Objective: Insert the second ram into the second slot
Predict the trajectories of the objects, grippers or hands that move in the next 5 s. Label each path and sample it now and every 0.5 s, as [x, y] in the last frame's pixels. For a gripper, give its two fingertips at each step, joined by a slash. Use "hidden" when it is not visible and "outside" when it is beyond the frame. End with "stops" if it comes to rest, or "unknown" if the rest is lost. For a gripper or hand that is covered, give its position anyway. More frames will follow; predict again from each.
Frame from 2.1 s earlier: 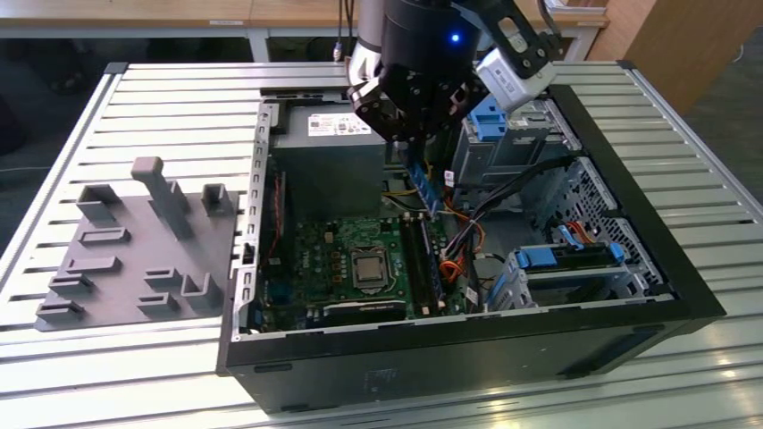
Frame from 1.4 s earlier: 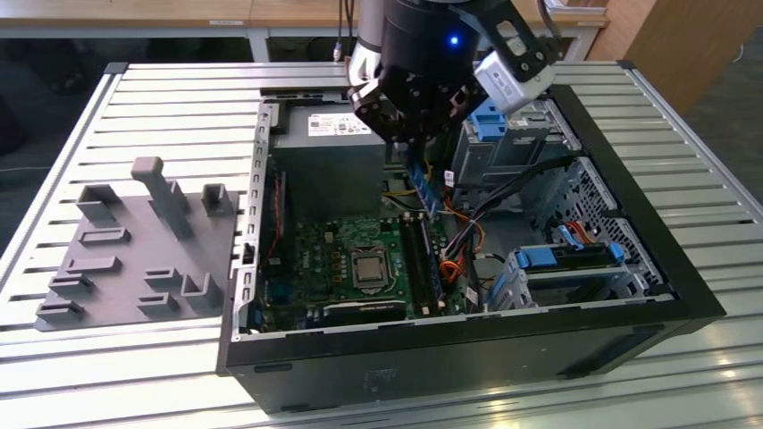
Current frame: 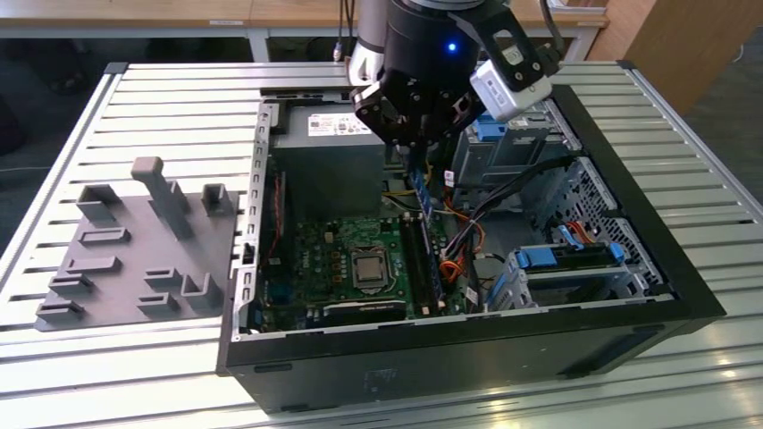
blue RAM stick: [417, 174] [417, 174] [420, 175] [426, 178] [428, 178] [429, 178] [429, 180] [429, 183] [428, 187] [427, 193] [426, 198]
gripper: [415, 178]/[411, 179] [415, 179]/[412, 179] [416, 179]/[412, 179] [422, 178]/[419, 179] [424, 178]/[421, 178] [426, 177]/[423, 178] [426, 178]/[422, 179] [426, 181]/[422, 181] [425, 185]/[422, 185] [426, 191]/[422, 191] [426, 194]/[423, 194]

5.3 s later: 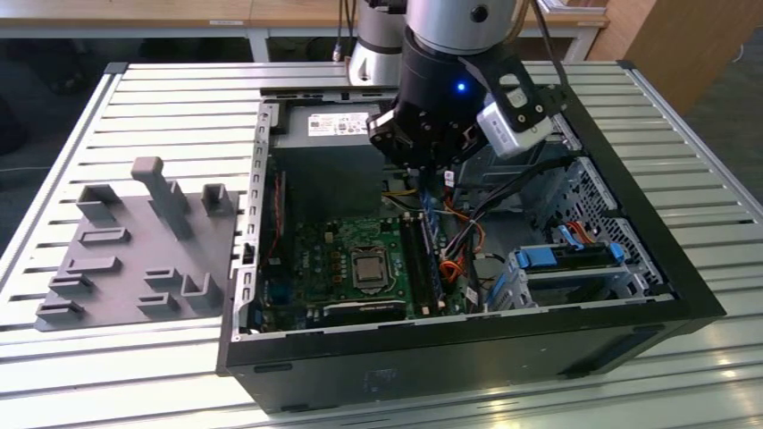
blue RAM stick: [426, 201] [425, 204] [424, 207] [424, 210] [423, 213] [423, 213] [423, 214] [423, 216] stops
gripper: [426, 197]/[423, 197] [425, 201]/[422, 202] [425, 205]/[421, 205] [424, 207]/[421, 208] [424, 208]/[421, 209] [424, 209]/[421, 209] [424, 210]/[420, 210] stops

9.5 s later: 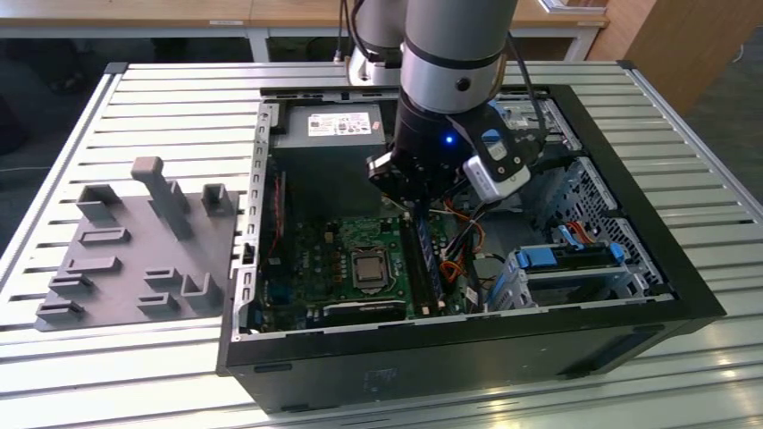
blue RAM stick: [421, 234] [421, 234] [421, 235] [420, 236] [420, 238] [419, 241] [419, 243] [419, 246] stops
gripper: [422, 226]/[419, 226] [422, 226]/[419, 226] [422, 227]/[419, 227] [422, 228]/[419, 228] [422, 230]/[419, 230] [421, 232]/[418, 232] [421, 236]/[418, 236] [420, 239]/[417, 239] [420, 243]/[417, 243] stops

